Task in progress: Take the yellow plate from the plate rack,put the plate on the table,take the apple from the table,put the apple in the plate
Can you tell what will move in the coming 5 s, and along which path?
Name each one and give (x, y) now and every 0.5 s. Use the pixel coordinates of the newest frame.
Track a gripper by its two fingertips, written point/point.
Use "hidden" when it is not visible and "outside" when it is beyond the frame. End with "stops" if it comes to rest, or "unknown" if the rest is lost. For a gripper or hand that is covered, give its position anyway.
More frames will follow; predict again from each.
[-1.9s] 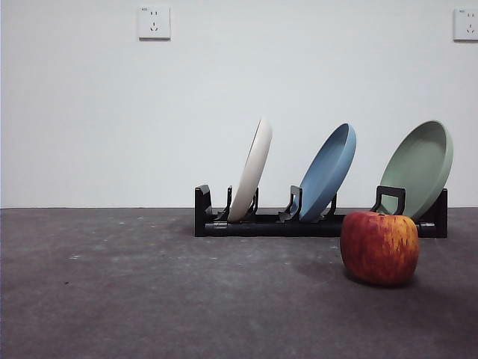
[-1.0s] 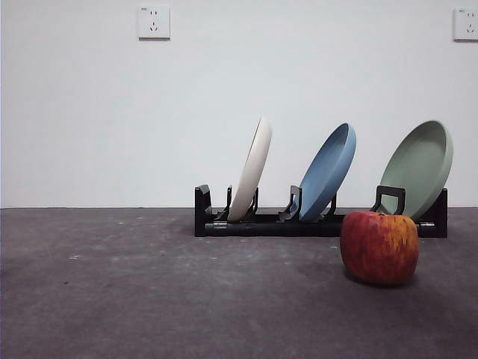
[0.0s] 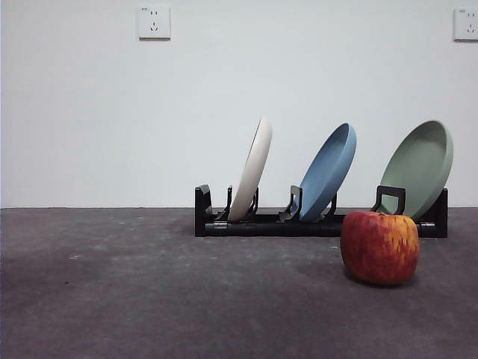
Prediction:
cream plate: (250, 170) (250, 170) (250, 170) (250, 170) (250, 170) (250, 170) (246, 161) (206, 74) (201, 159) (219, 259) (221, 263)
left gripper: outside outside outside (211, 88)/(252, 57) (236, 135)/(276, 117) (250, 151)/(272, 146) (253, 127)/(264, 129) (222, 33)/(230, 37) (221, 149)/(226, 159) (226, 274)/(234, 291) (230, 274)/(243, 301)

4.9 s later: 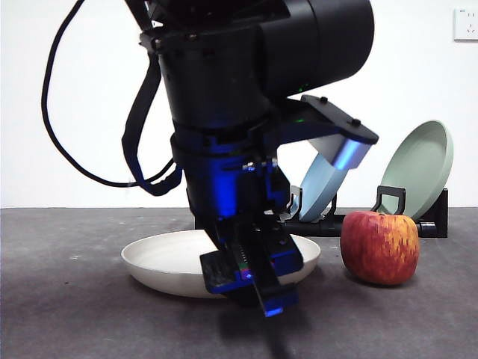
red apple: (379, 248) (379, 248) (379, 248) (379, 248) (381, 226) (331, 177) (243, 208) (244, 226) (243, 239) (238, 238) (238, 237)
right gripper: outside (404, 60)/(465, 112) (367, 151)/(430, 179) (344, 234)/(415, 245) (348, 228)/(416, 233) (300, 179)/(362, 184) (211, 214)/(273, 212) (213, 234)/(274, 230) (212, 245)/(276, 240) (226, 199)/(293, 205) (319, 78)/(387, 113)

